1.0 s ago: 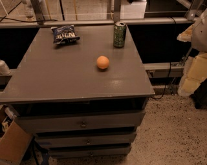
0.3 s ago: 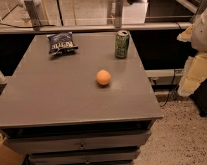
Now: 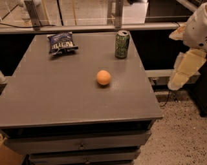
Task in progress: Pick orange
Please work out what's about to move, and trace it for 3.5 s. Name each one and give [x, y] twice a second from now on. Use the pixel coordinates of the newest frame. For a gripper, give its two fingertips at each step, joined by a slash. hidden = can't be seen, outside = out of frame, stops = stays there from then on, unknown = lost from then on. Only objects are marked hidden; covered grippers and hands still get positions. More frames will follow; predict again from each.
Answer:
robot gripper: [173, 87]/[170, 36] [148, 85]/[150, 42] [129, 89]/[133, 48] [115, 95]/[120, 55] [105, 97]/[111, 58] [99, 95]/[106, 63] [97, 90]/[103, 67] [97, 85]/[102, 70]

